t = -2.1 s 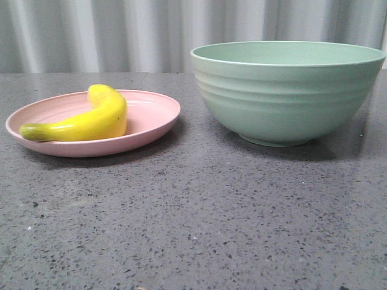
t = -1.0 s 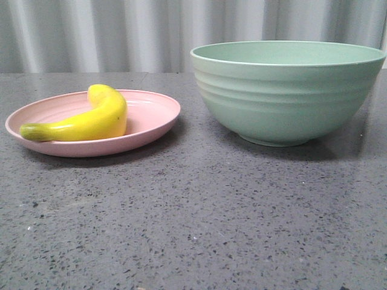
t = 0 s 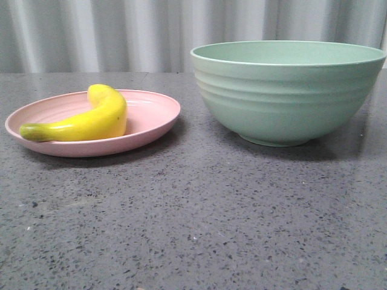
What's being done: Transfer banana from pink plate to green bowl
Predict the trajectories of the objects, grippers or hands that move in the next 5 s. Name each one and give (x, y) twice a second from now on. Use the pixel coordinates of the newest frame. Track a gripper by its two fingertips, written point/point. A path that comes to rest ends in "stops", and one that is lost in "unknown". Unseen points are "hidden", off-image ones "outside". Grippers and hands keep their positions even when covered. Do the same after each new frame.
yellow banana: (91, 119) (91, 119) (91, 119) (91, 119) (91, 119) (97, 120) (100, 117) (97, 79) (164, 31) (237, 36) (243, 36)
left gripper: outside outside outside (97, 50)/(56, 56) (129, 112)/(90, 110) (138, 130)/(97, 123) (132, 130)/(100, 120) (131, 89)/(97, 80) (205, 40)/(167, 31) (298, 44)/(243, 33) (305, 45)/(249, 34)

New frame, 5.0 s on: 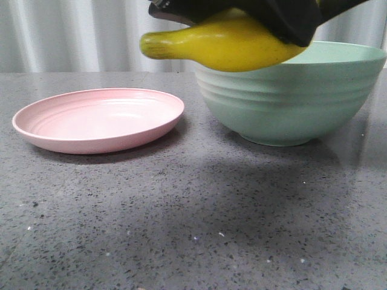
yellow banana: (243, 36) (243, 37) (239, 47) (240, 47) (240, 46) (244, 40) (255, 19) (272, 25) (288, 65) (292, 70) (301, 66)
left gripper: (305, 45)/(249, 34) (305, 45)/(249, 34) (301, 57)/(246, 45) (302, 58)/(246, 45) (303, 57)/(243, 43) outside outside outside outside outside outside
right gripper: (261, 17)/(314, 24) (266, 18)/(313, 25) (265, 21)/(312, 28) (266, 19)/(313, 26) (266, 14)/(313, 22) (267, 5)/(316, 12) outside outside (282, 29)/(320, 35) (281, 36)/(319, 42) (281, 30)/(327, 41)

